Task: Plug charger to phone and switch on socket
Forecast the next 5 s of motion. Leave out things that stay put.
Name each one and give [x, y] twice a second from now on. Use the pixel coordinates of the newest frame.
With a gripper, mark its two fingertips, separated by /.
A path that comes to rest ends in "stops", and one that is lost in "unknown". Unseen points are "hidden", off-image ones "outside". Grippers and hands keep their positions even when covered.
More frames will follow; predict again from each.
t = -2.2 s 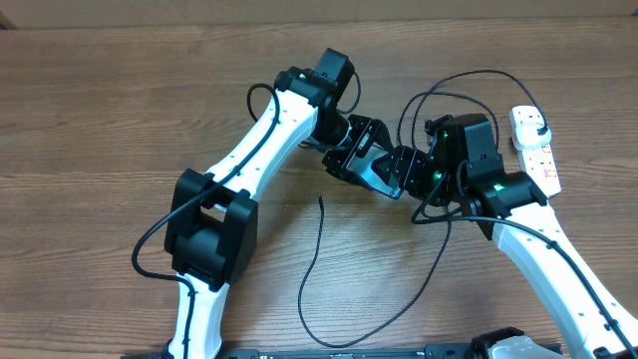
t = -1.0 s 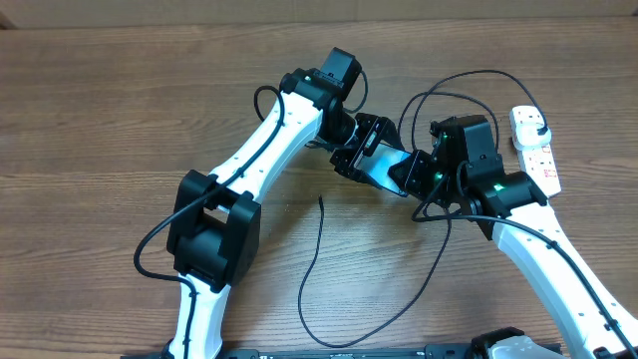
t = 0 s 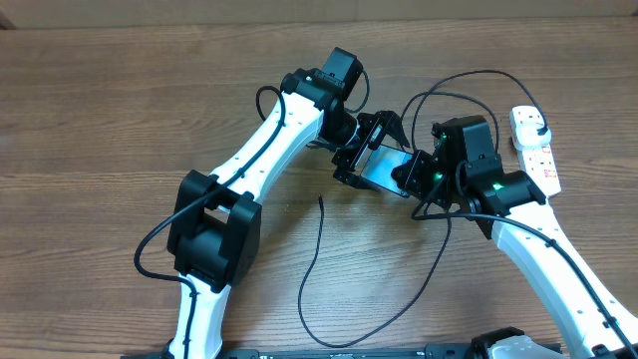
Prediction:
smartphone with blue screen: [389, 171] [397, 167] [394, 140] [390, 109] [385, 98] [380, 96] [375, 95] [366, 97] stops
robot's left gripper: [382, 188]/[407, 144] [352, 161]/[378, 116] [308, 133]/[329, 87] [282, 97]/[301, 48] [292, 78]/[306, 31] [324, 96]/[335, 49] [340, 100]/[354, 52] [345, 101]/[360, 54] [349, 103]/[366, 57] [348, 105]/[364, 59] [353, 91]/[359, 74]
robot's right gripper: [397, 174]/[397, 174] [404, 171]/[404, 171] [411, 134]/[411, 134] [403, 107]/[403, 107] [402, 105]/[402, 105] [406, 98]/[406, 98] [389, 102]/[389, 102] [372, 104]/[372, 104] stops

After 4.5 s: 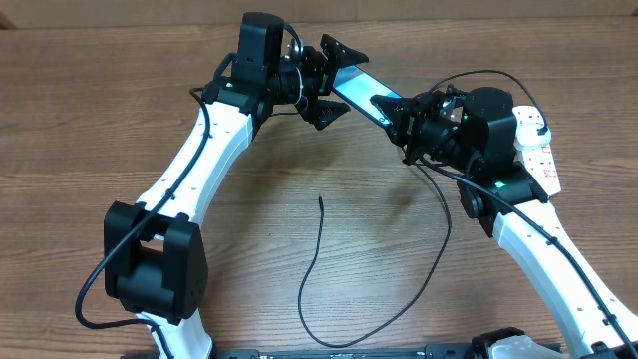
smartphone with blue screen: [366, 97] [365, 97] [365, 97] [364, 98] [364, 99] [363, 101] [364, 102] [357, 105] [310, 118] [262, 130] [227, 140]
robot's left gripper: [348, 105]/[365, 58] [353, 92]/[359, 73] [356, 87]/[359, 77] [358, 87]/[361, 78] [359, 87]/[362, 79] [360, 86]/[361, 82] [362, 86]/[362, 86] [347, 86]/[347, 85] [283, 87]/[284, 86] [249, 99]/[249, 99] [222, 113]/[222, 113]
robot's right gripper: [373, 103]/[373, 103] [373, 104]/[373, 104] [373, 105]/[373, 105] [373, 105]/[373, 105] [371, 106]/[371, 106] [370, 107]/[370, 107] [370, 97]/[366, 118] [365, 86]/[362, 134] [361, 107]/[367, 152] [356, 114]/[371, 148] [361, 112]/[389, 142]

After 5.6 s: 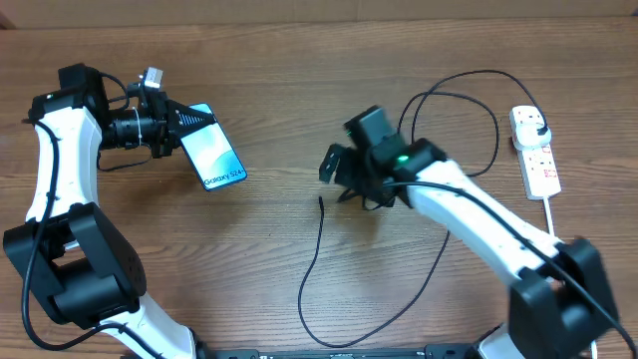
smartphone with blue screen: [210, 148] [210, 149] [210, 149] [210, 149] [210, 149] [210, 148] [210, 145] [209, 128] [199, 93] [210, 69] [210, 68]
black charger cable: [423, 202] [423, 202] [423, 202] [423, 202] [423, 202] [423, 202] [420, 199] [409, 191] [402, 187] [392, 179] [389, 177]
robot's left gripper: [212, 119]/[212, 119] [211, 121]/[212, 120] [211, 120]/[211, 120] [211, 121]/[211, 120] [211, 121]/[211, 120] [211, 121]/[211, 120] [212, 116]/[212, 116] [211, 95]/[211, 94] [200, 60]/[200, 59] [211, 36]/[211, 36] [211, 36]/[211, 36]
robot's right gripper: [323, 174]/[366, 190] [315, 200]/[360, 207] [302, 208]/[346, 209] [315, 211]/[335, 211] [317, 211]/[332, 211] [324, 211]/[324, 211] [323, 201]/[323, 201] [277, 173]/[277, 173] [261, 165]/[261, 165] [247, 137]/[247, 137] [245, 129]/[245, 129]

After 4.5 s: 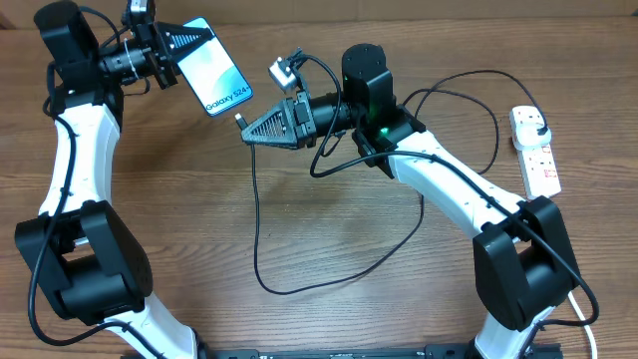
smartphone with blue screen: [210, 68] [210, 68] [210, 68] [209, 63] [207, 58] stops
black charger cable: [392, 178] [389, 177] [388, 176] [385, 174] stops
robot's left gripper: [211, 36]/[211, 36] [211, 36]/[211, 36] [211, 36]/[211, 36] [209, 30]/[209, 29] [207, 24]/[206, 23] [202, 27]/[201, 26] [204, 27]/[204, 26] [211, 27]/[210, 26] stops
robot's right gripper: [246, 136]/[246, 136] [245, 129]/[245, 129] [245, 127]/[245, 127] [238, 127]/[238, 127] [236, 117]/[236, 117] stops

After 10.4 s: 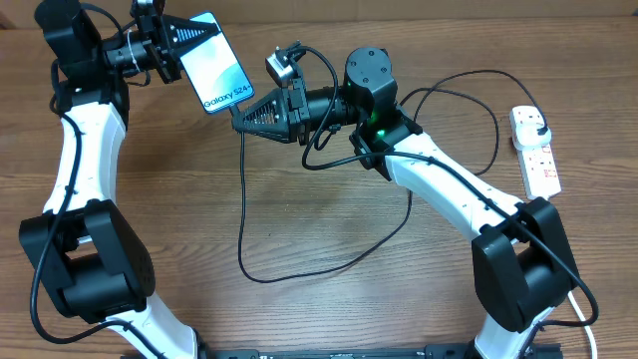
smartphone with blue screen: [213, 63] [221, 71] [240, 78] [258, 84] [278, 117] [298, 157] [309, 187] [307, 201] [309, 208] [309, 213] [308, 215]
black charger cable: [383, 173] [383, 175] [387, 177] [392, 179] [397, 187] [402, 196] [406, 203] stops
robot's left gripper: [219, 32]/[218, 32] [229, 38]/[229, 38] [223, 39]/[223, 38] [260, 48]/[260, 47] [296, 123]/[296, 123] [311, 145]/[312, 145] [311, 160]/[312, 160] [308, 176]/[309, 176] [312, 181]/[313, 181] [311, 189]/[312, 189] [310, 190]/[310, 189]
robot's right gripper: [238, 122]/[238, 122] [241, 99]/[245, 114] [307, 86]/[316, 112] [369, 155]/[398, 172] [380, 151]/[421, 170] stops

